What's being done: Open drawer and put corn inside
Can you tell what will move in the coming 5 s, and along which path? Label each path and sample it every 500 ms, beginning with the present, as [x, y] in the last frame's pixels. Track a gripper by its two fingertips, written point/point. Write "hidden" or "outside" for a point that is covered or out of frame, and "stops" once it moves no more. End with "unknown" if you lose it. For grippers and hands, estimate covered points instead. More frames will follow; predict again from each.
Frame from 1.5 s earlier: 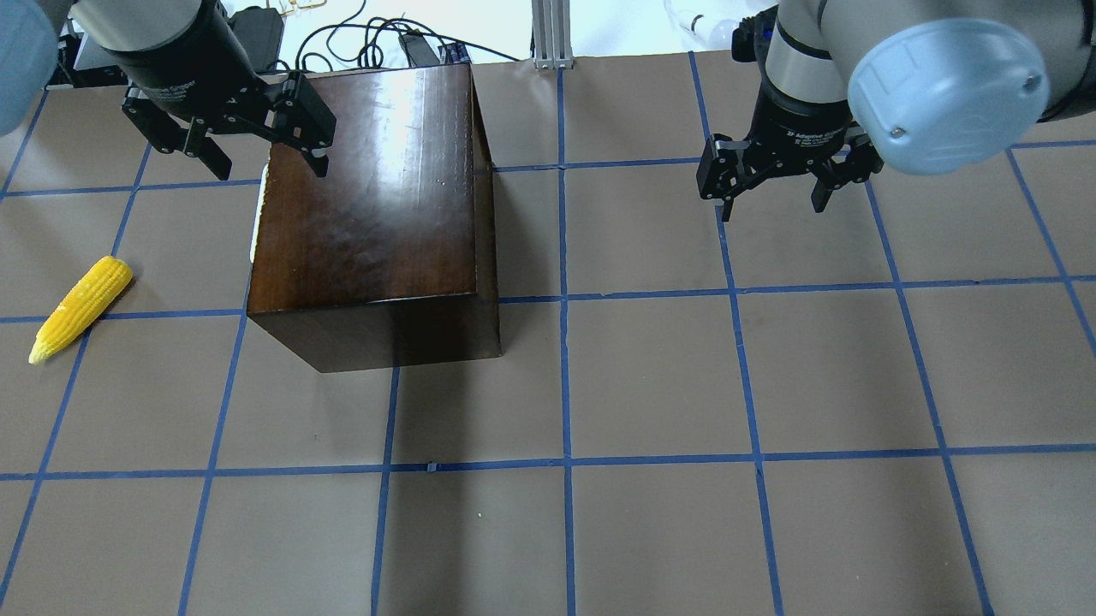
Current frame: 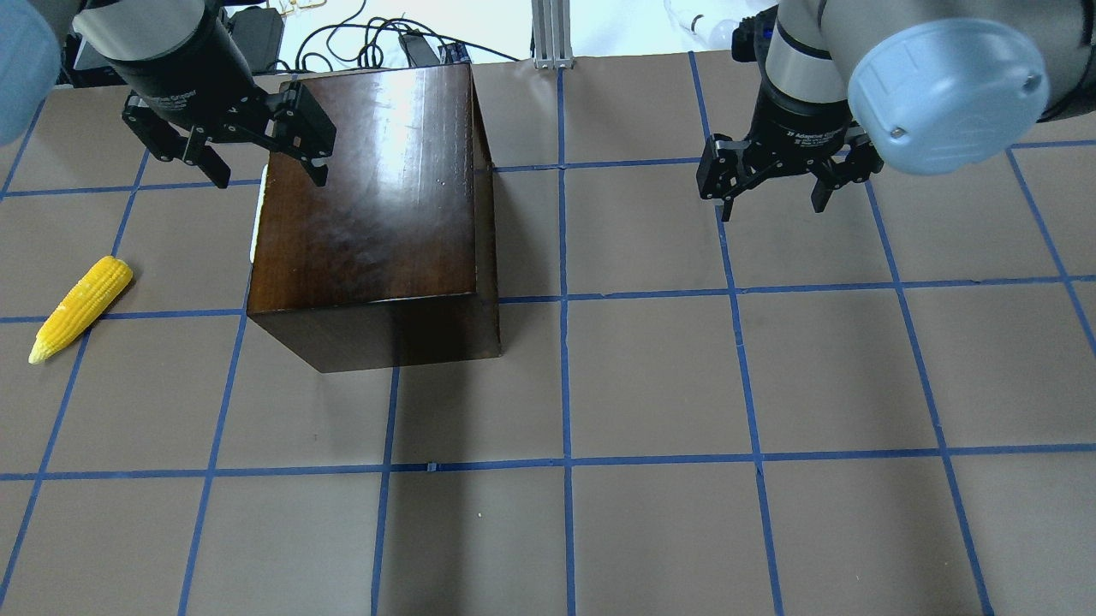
robot's left gripper: [229, 177]/[314, 172] [230, 175]/[315, 170] [230, 173]/[314, 167] [228, 171]/[313, 165] [228, 172]/[313, 166] [226, 168]/[309, 162] [168, 179]/[244, 171] [132, 197]/[197, 191] [163, 210]/[218, 199] [199, 214]/[247, 197] [207, 219]/[254, 200]

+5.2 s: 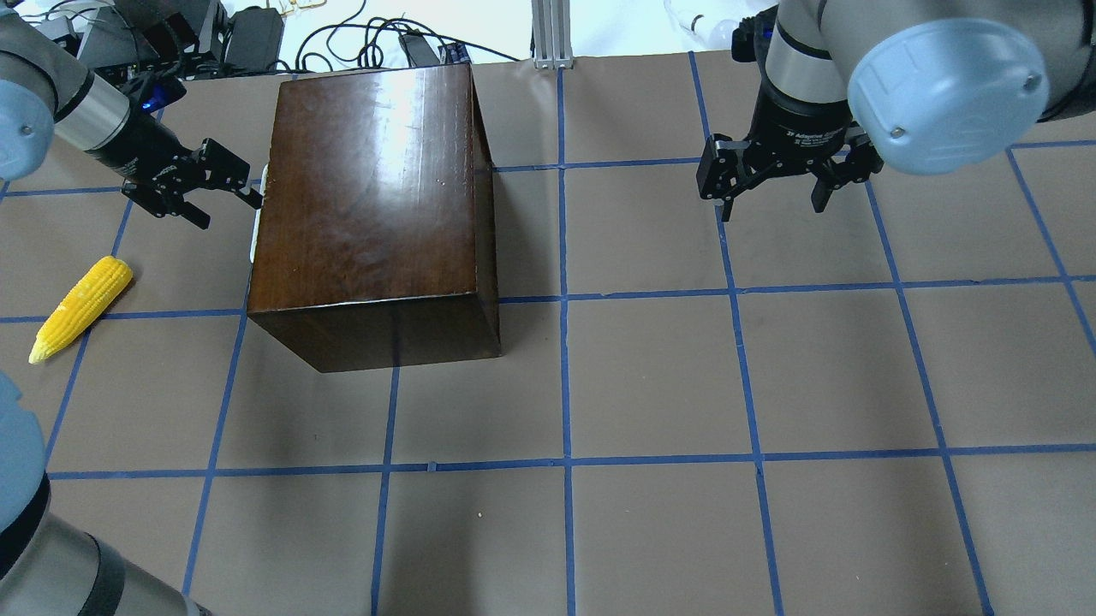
wooden drawer with white handle: [360, 219] [360, 219] [360, 219] [357, 219] [355, 219] [337, 221] [321, 222] [307, 223] [295, 224] [287, 224] [277, 226]
robot's left gripper: [211, 223]/[258, 203] [222, 236]/[267, 216] [224, 239]/[269, 219] [221, 235]/[267, 217] [217, 235]/[262, 217] [201, 237]/[246, 220] [185, 240]/[229, 224] [172, 241]/[215, 227] [158, 246]/[200, 231] [147, 247]/[190, 233] [136, 247]/[178, 234]

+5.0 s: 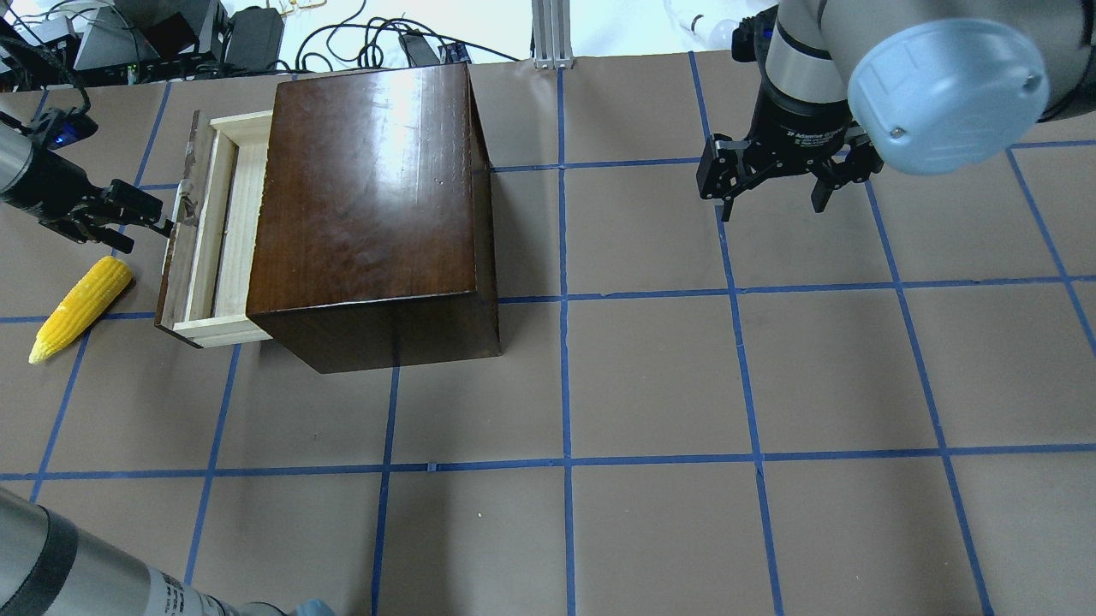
yellow corn cob: [82, 308] [82, 308] [82, 308] [82, 308] [82, 308] [82, 308] [80, 307] [74, 304] [69, 301] [53, 276] [60, 229]
robot's left gripper: [136, 247]/[179, 234] [121, 247]/[163, 235] [86, 250]/[132, 243] [48, 256]/[98, 262] [63, 274]/[108, 284] [71, 281]/[113, 294] [77, 292]/[112, 306] [84, 301]/[100, 307] [82, 299]/[94, 304] [60, 270]/[73, 274] [67, 219]/[83, 220]

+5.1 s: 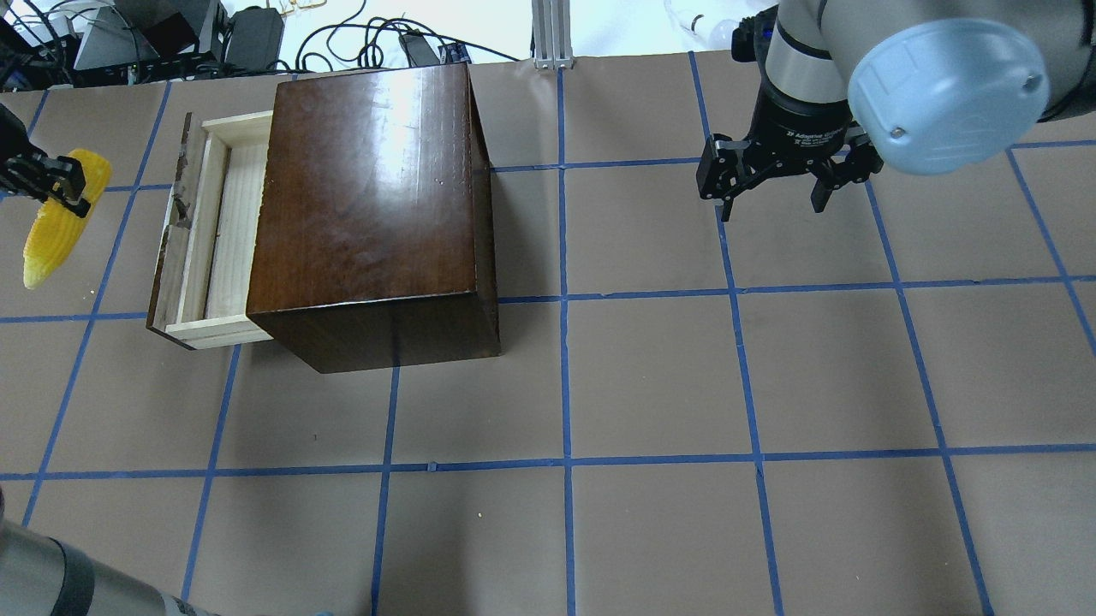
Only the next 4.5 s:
yellow corn cob: [63, 217] [121, 213] [179, 208] [220, 208] [225, 218] [236, 233] [240, 234] stops
robot's left gripper: [72, 206]/[89, 207] [144, 162]/[163, 160] [202, 177]/[220, 173] [219, 201]/[236, 197] [208, 206]/[241, 198] [176, 191]/[241, 175] [168, 162]/[241, 146] [224, 151]/[302, 136] [261, 172]/[343, 160] [250, 188]/[337, 177]

